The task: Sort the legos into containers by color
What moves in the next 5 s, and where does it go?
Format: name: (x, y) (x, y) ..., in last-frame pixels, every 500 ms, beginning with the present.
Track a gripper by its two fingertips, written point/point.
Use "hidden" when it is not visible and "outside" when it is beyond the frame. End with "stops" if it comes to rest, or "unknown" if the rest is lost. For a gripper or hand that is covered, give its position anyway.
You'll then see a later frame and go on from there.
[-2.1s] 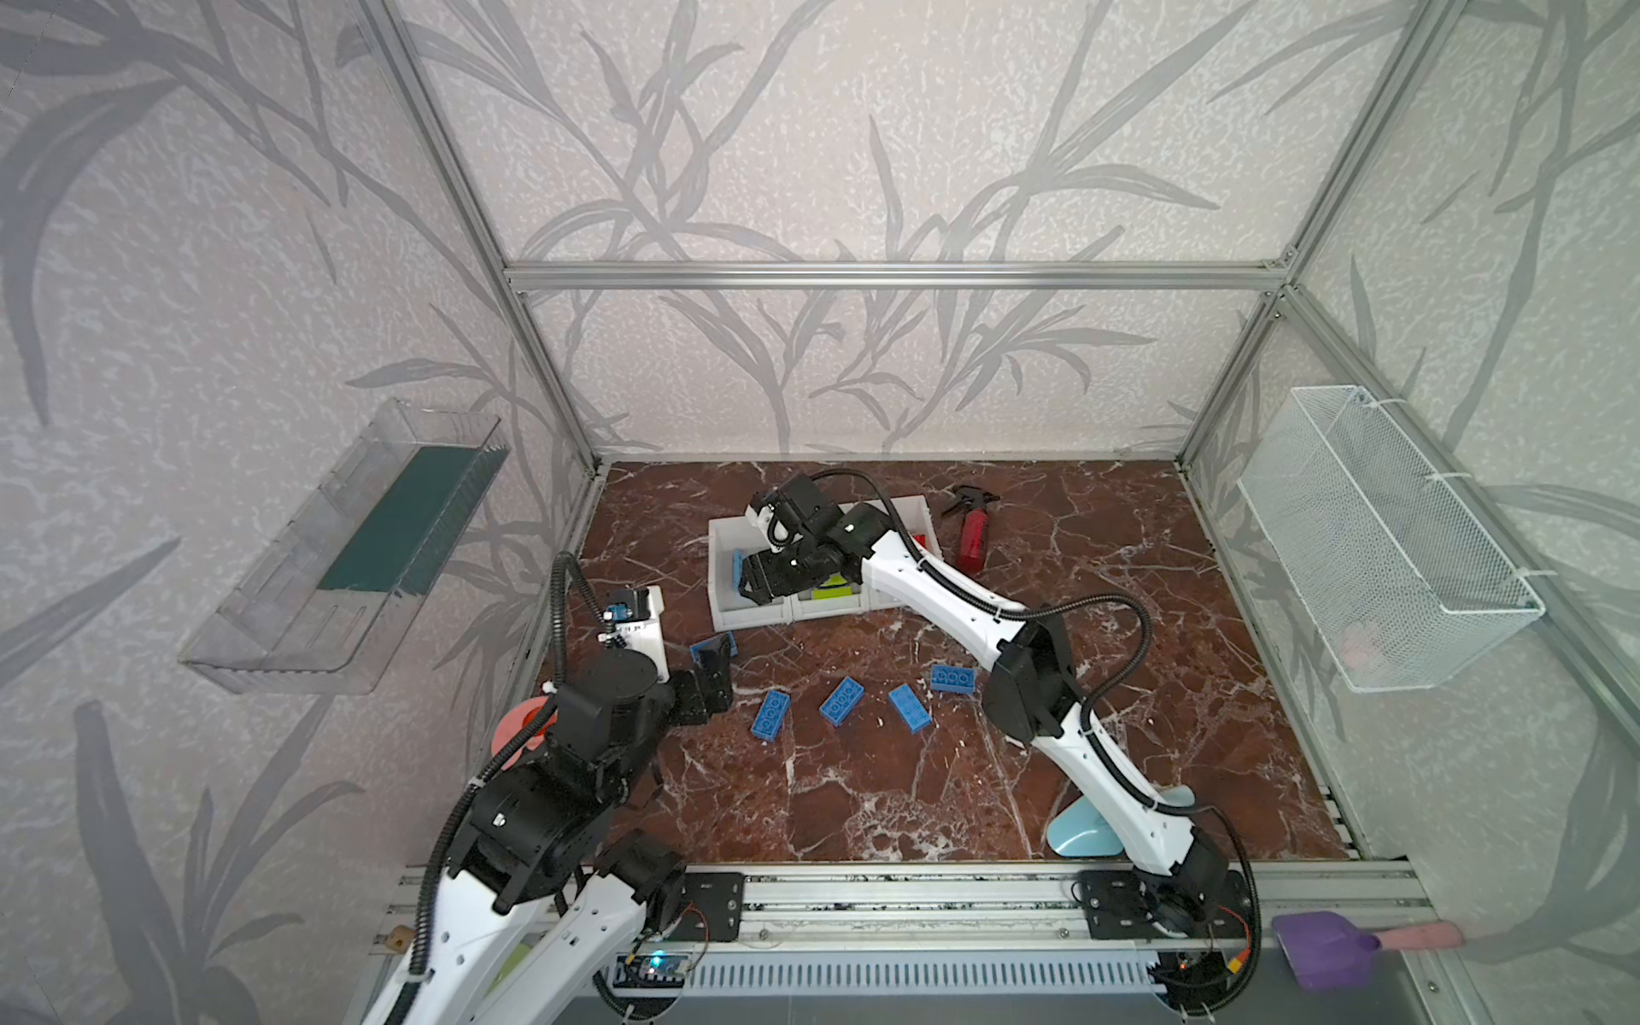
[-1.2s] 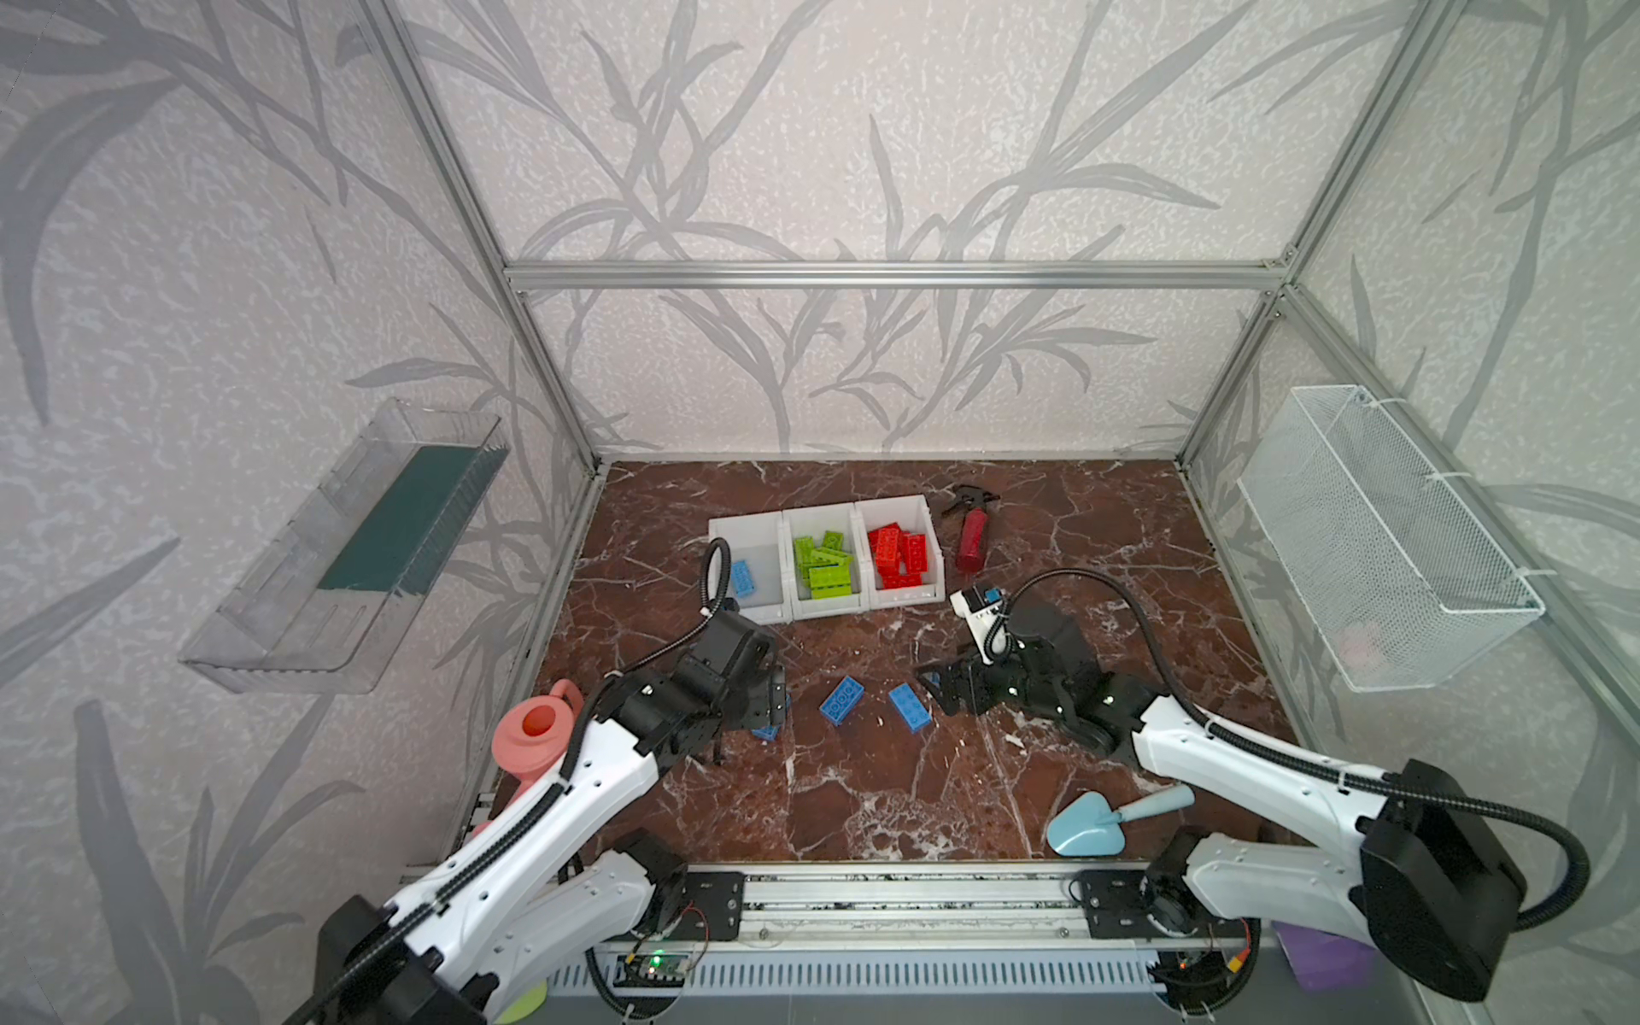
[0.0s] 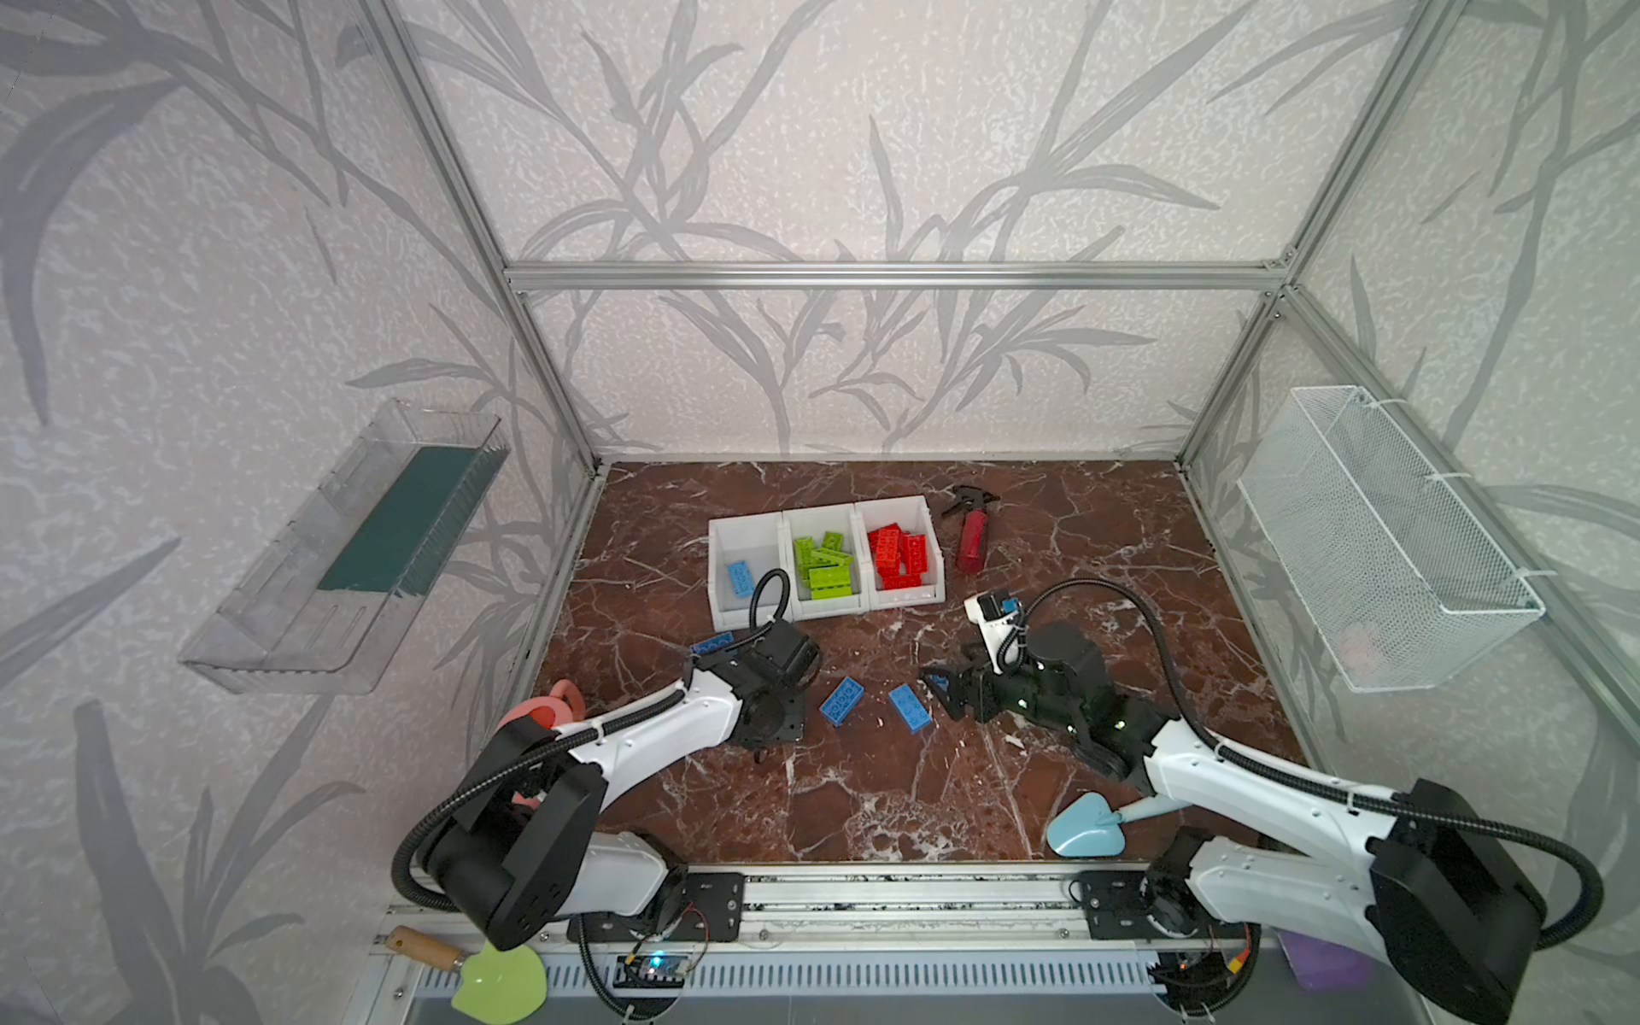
robot's left gripper: (756, 725)/(790, 724) (763, 720)/(786, 719) (767, 626)/(790, 623) (741, 575)/(763, 571) (741, 574)/(766, 569) (730, 556)/(774, 547) (697, 612)/(761, 597) (677, 636)/(746, 622) (675, 635)/(744, 621) (671, 634)/(740, 620) (620, 640)/(693, 615)
robot's right gripper: (920, 673)/(959, 650) (919, 672)/(959, 648) (920, 672)/(959, 649) (923, 674)/(962, 651) (927, 673)/(969, 652) (908, 671)/(956, 644) (862, 703)/(906, 660) (829, 728)/(868, 677) (824, 730)/(861, 681) (827, 719)/(852, 687) (797, 681)/(825, 650)

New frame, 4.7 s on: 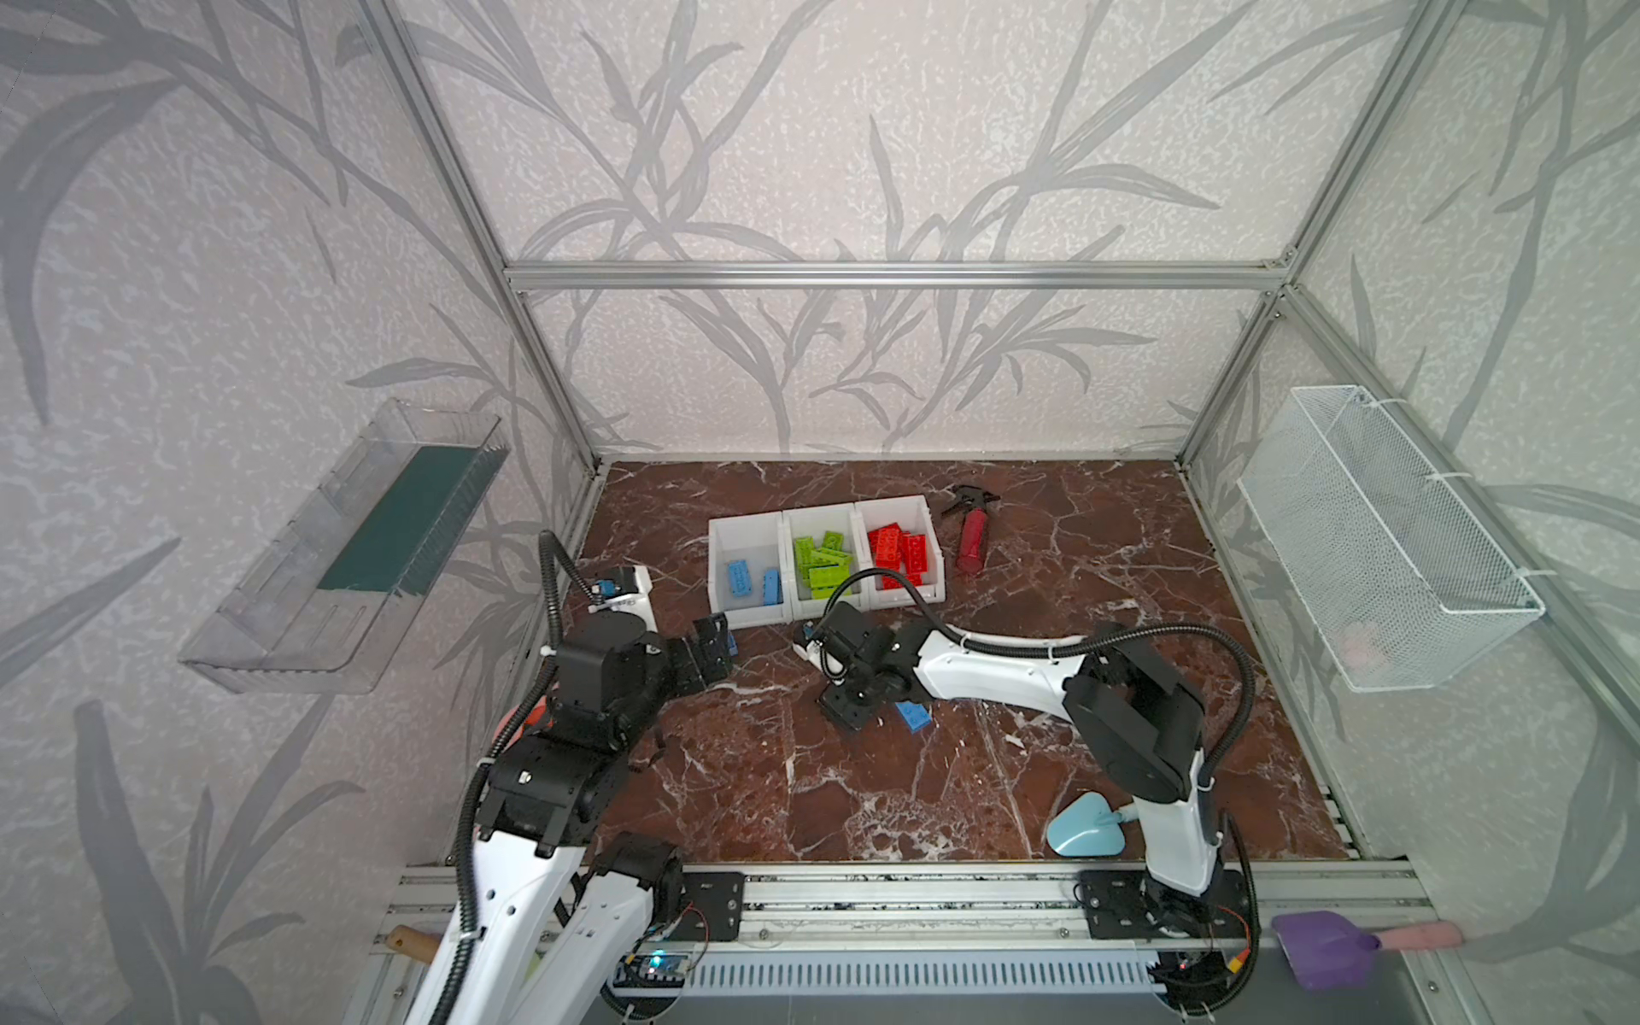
robot's left gripper: (651, 635)/(722, 618) (598, 651)/(671, 617) (581, 660)/(652, 618) (583, 660)/(656, 618) (607, 658)/(680, 622) (657, 674)/(722, 643) (683, 688)/(740, 664) (693, 666)/(746, 646) (695, 658)/(733, 643) (708, 644)/(748, 632) (743, 585)/(785, 578)
robot's right gripper: (825, 716)/(851, 684) (752, 621)/(782, 590) (728, 578)/(757, 552) (723, 572)/(761, 539) (789, 582)/(832, 542) (915, 708)/(960, 677) stops

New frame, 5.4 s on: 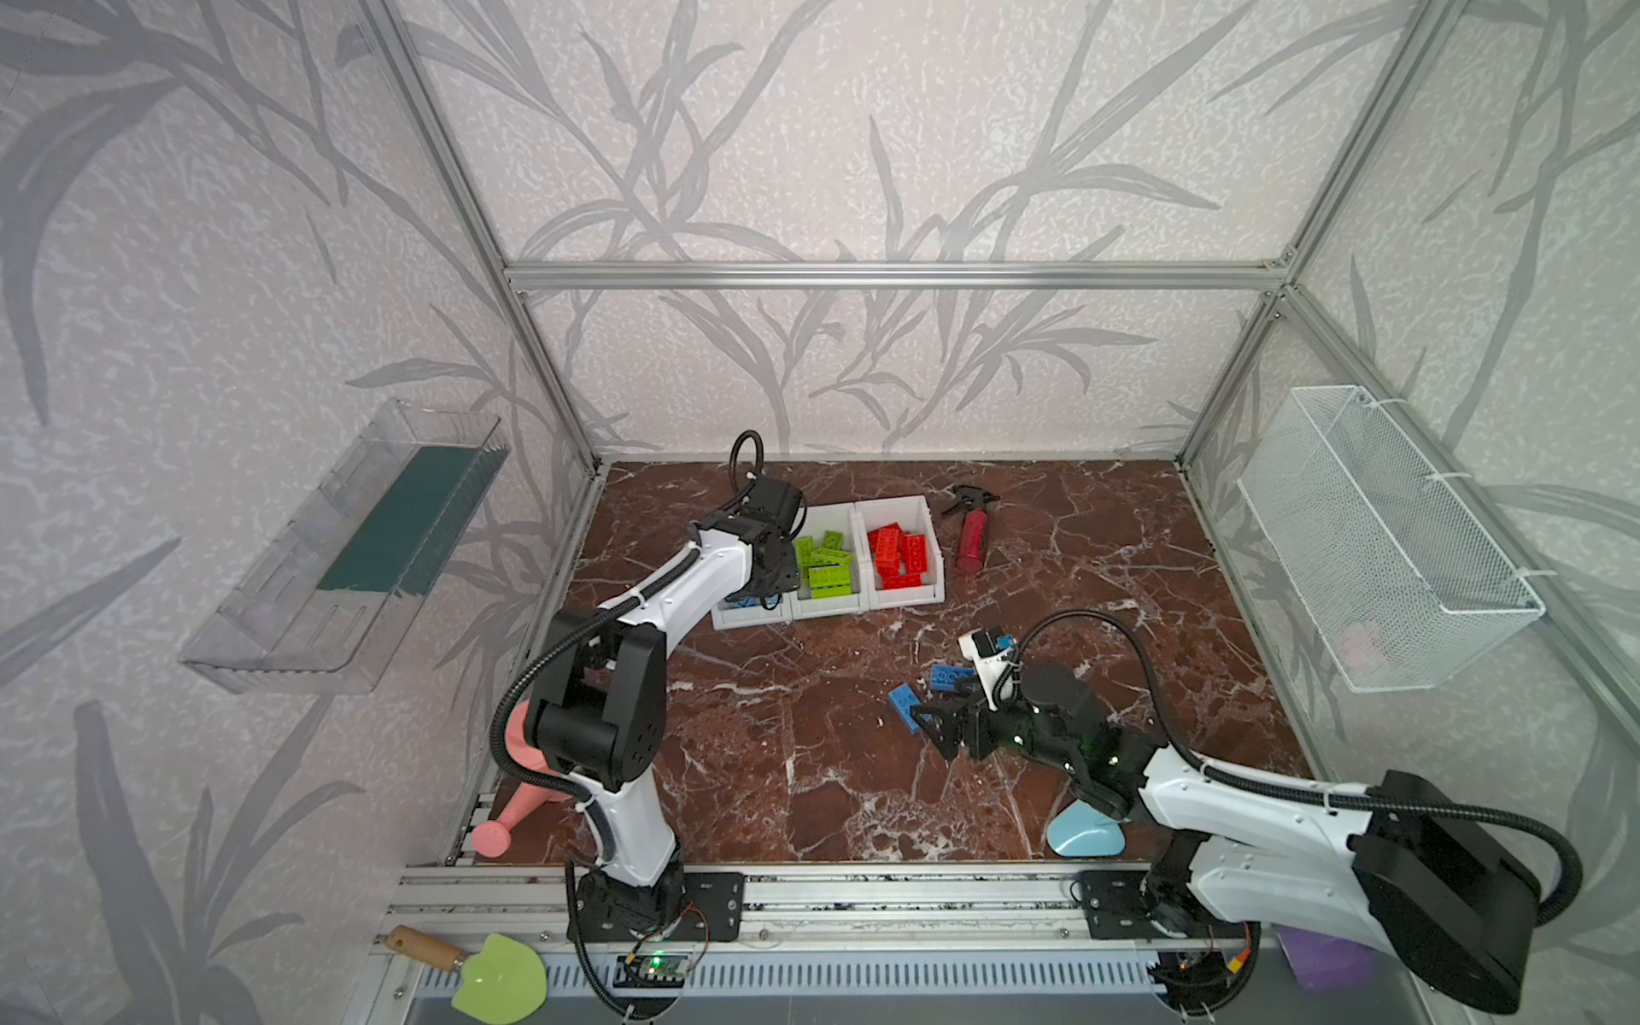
blue lego brick: (910, 707) (910, 707) (910, 707) (910, 707) (905, 707) (871, 676) (825, 626) (770, 581) (743, 553) (756, 553) (766, 553)
robot's left gripper: (742, 583)/(782, 577) (730, 571)/(779, 561) (699, 552)/(759, 537) (678, 635)/(740, 626) (686, 638)/(747, 630) (679, 636)/(742, 629) (622, 639)/(699, 620) (591, 650)/(670, 622) (601, 647)/(679, 621) (650, 638)/(725, 625) (743, 639)/(815, 647)
robot's right gripper: (912, 711)/(954, 684) (914, 708)/(958, 683) (894, 702)/(940, 678) (883, 728)/(929, 702) (888, 729)/(917, 711) (893, 723)/(911, 710) (810, 641)/(828, 627) (752, 589)/(768, 578) (732, 563)/(756, 548) (776, 577)/(811, 556) (940, 572)/(980, 566)

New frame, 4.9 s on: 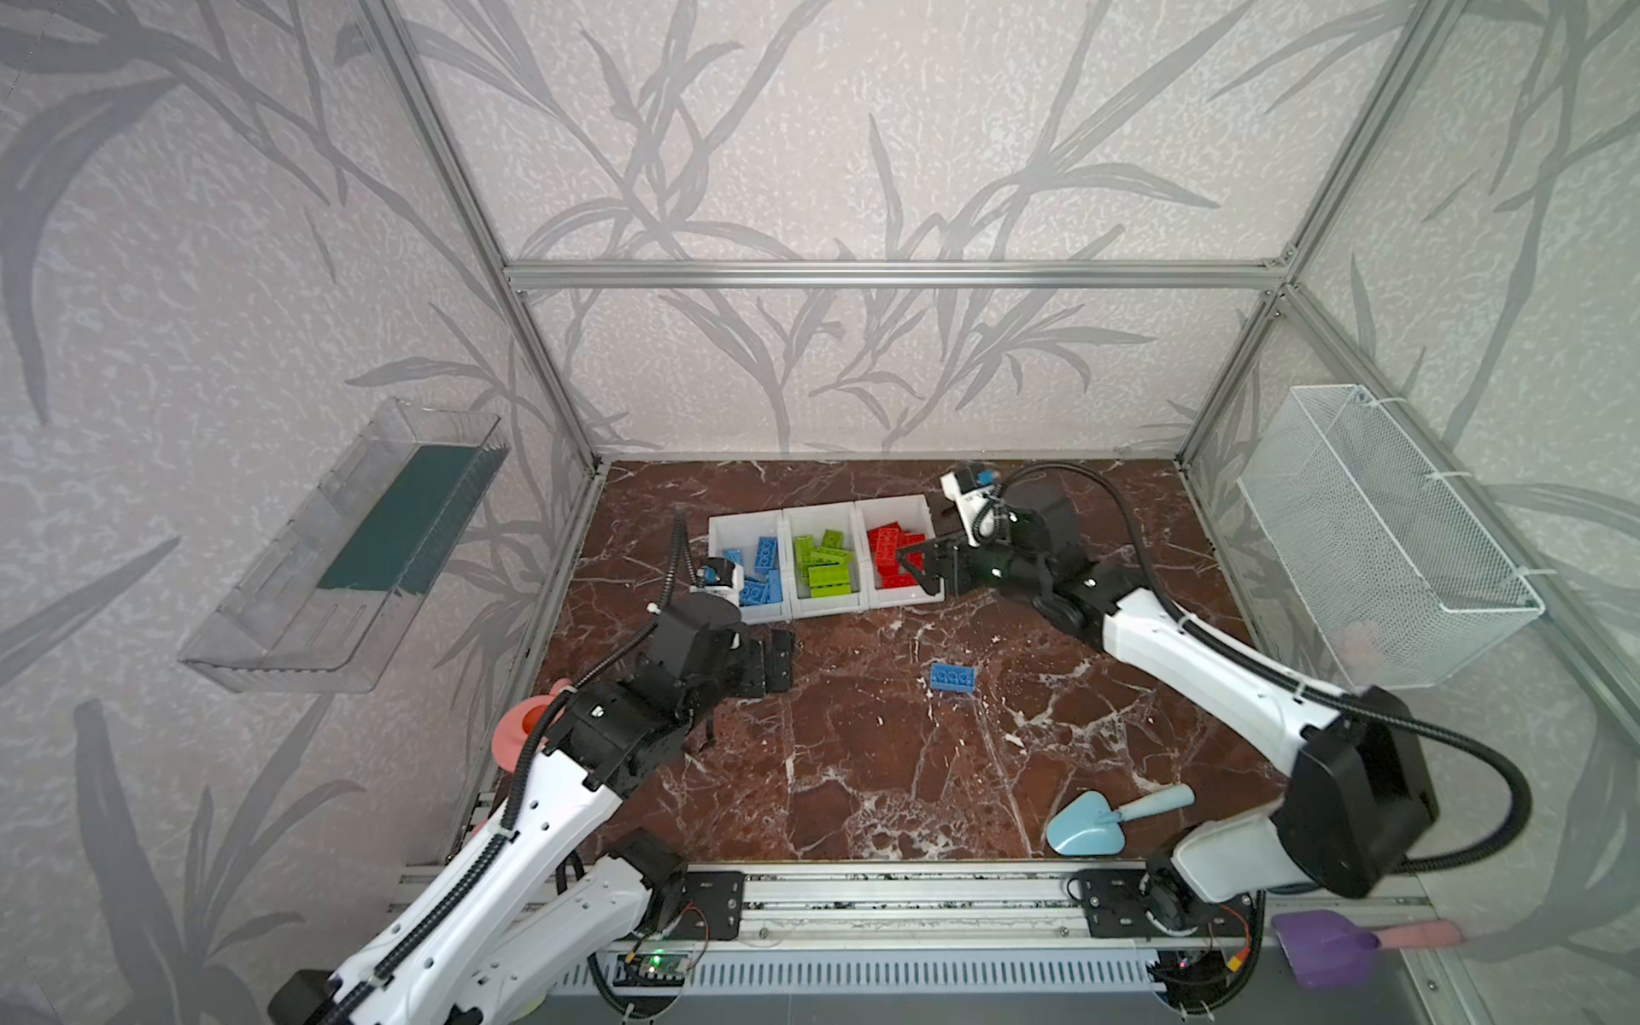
blue lego brick: (951, 676) (951, 676) (951, 676) hidden hidden hidden hidden (753, 577) stops
robot's left gripper: (722, 636)/(793, 640) (826, 649)/(893, 668) (906, 666)/(970, 689) (924, 669)/(984, 685) (932, 676)/(971, 686) (915, 643)/(957, 651) (782, 566)/(824, 560) (724, 558)/(761, 545) (722, 555)/(777, 538) (651, 582)/(719, 558) (613, 651)/(682, 630)
robot's right gripper: (899, 556)/(939, 542) (1048, 600)/(1093, 615) (1073, 622)/(1119, 657) (1085, 629)/(1130, 670) (1084, 629)/(1128, 670) (1064, 626)/(1108, 658) (1014, 642)/(1060, 659) (988, 653)/(1035, 662) (996, 648)/(1048, 653) (1057, 613)/(1127, 615) (1102, 628)/(1173, 640)

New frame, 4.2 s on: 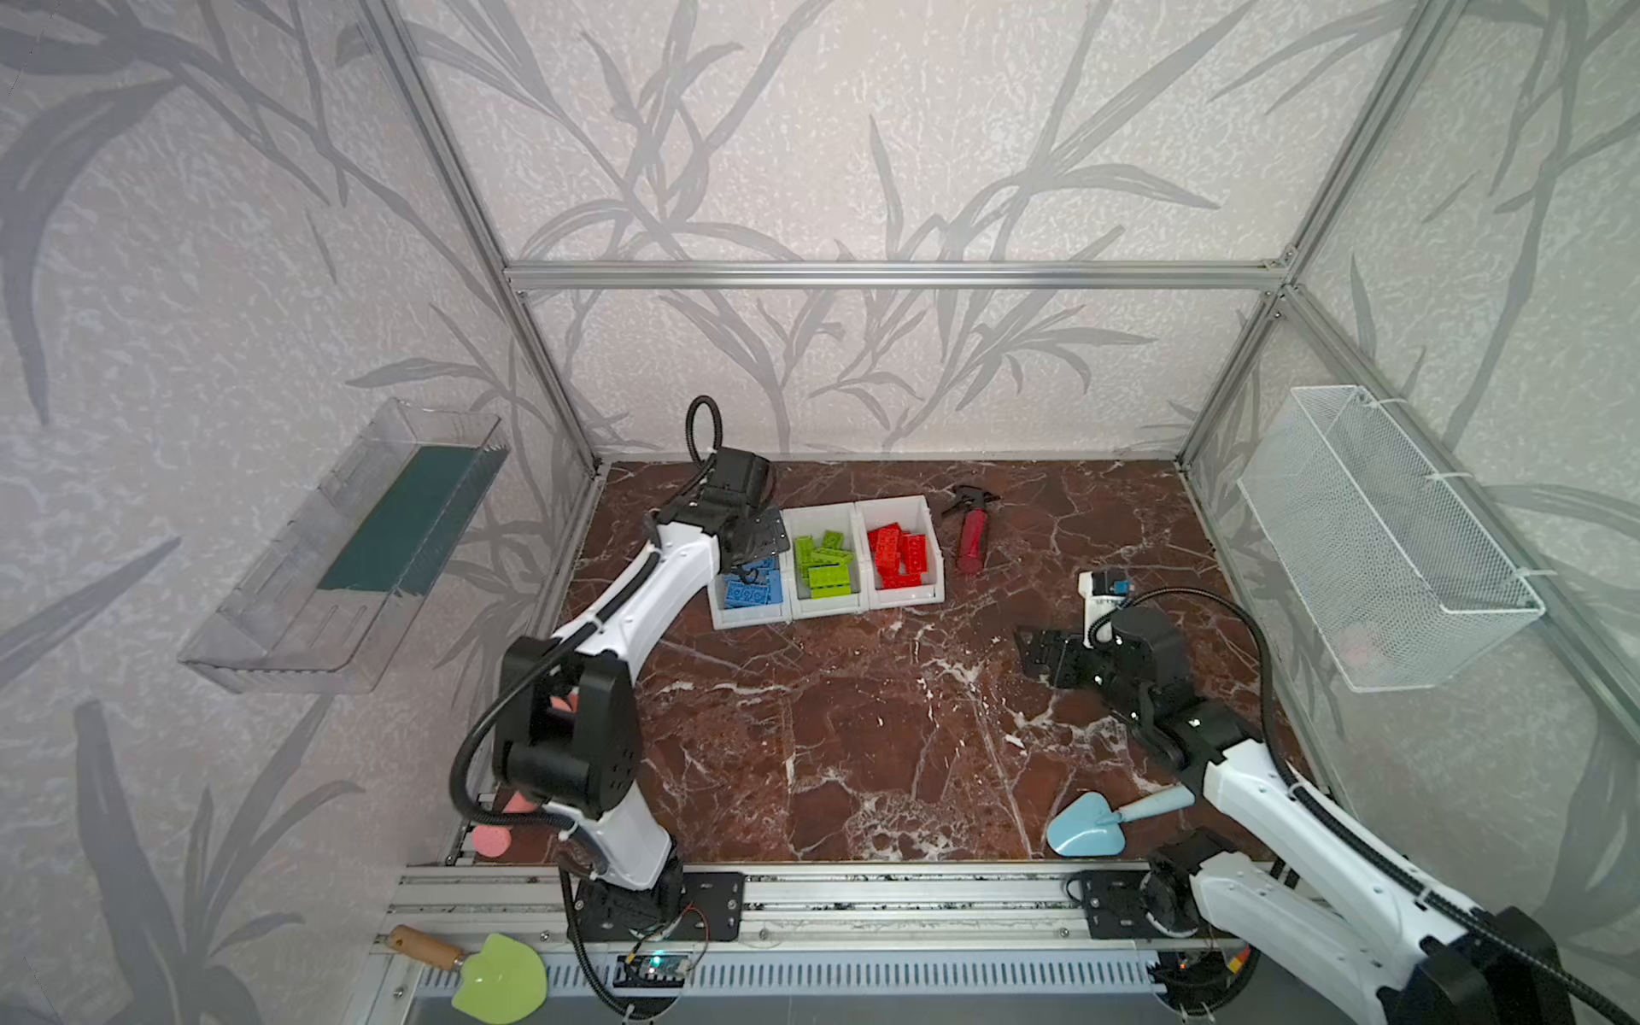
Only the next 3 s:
robot's left gripper: (706, 552)/(766, 534) (623, 647)/(694, 620) (615, 637)/(682, 618) (629, 606)/(693, 592) (630, 629)/(694, 614) (629, 605)/(692, 589) (629, 605)/(693, 589)
robot's right gripper: (1016, 630)/(1073, 633) (1087, 612)/(1161, 618) (1092, 622)/(1161, 632) (1075, 596)/(1142, 601) (1052, 606)/(1116, 601) stops

